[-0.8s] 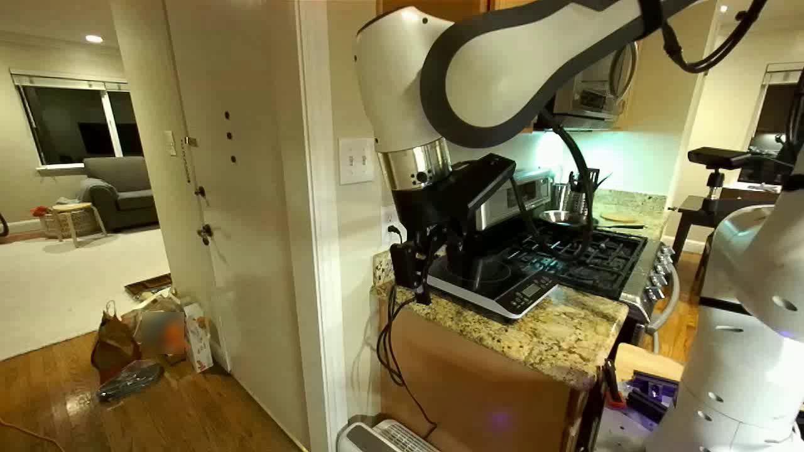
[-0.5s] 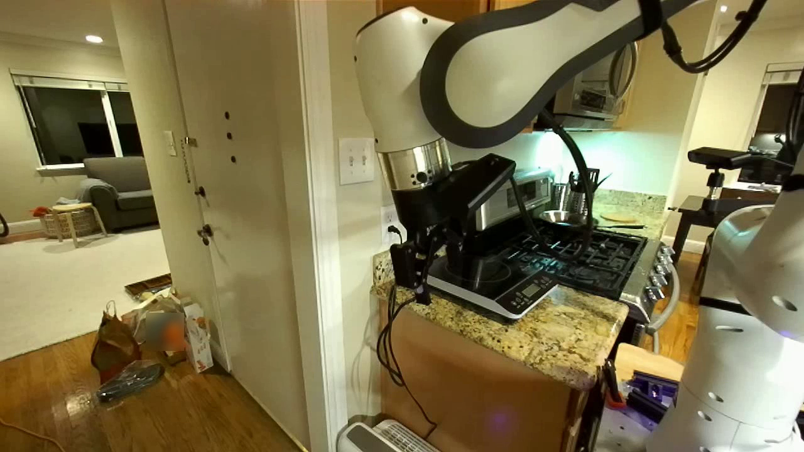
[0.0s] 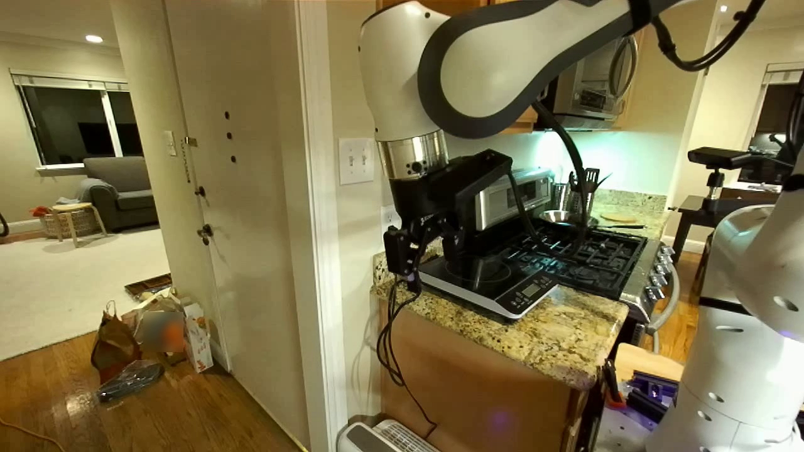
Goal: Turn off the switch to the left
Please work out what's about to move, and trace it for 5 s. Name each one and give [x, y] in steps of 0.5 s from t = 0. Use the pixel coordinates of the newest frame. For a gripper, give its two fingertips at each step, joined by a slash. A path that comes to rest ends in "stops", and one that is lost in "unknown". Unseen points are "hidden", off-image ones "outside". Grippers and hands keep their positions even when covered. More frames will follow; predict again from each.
gripper: [449, 260]/[417, 289] [430, 222]/[387, 232] [422, 202]/[378, 199] [418, 197]/[374, 189] [412, 182]/[373, 167] [420, 169]/[390, 148] [421, 170]/[392, 151] [412, 173]/[385, 154] [386, 176]/[362, 157] [375, 172]/[353, 150] [378, 179]/[356, 158]

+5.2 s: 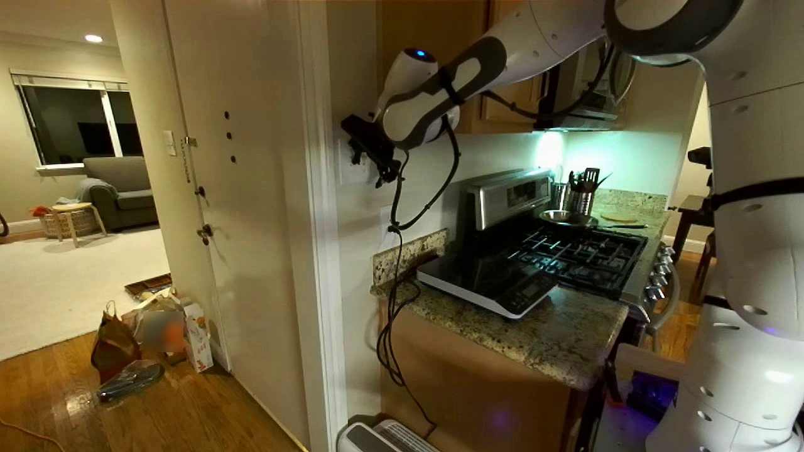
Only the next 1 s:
gripper: [377, 185]/[356, 164] [377, 195]/[352, 176] [403, 181]/[369, 172]

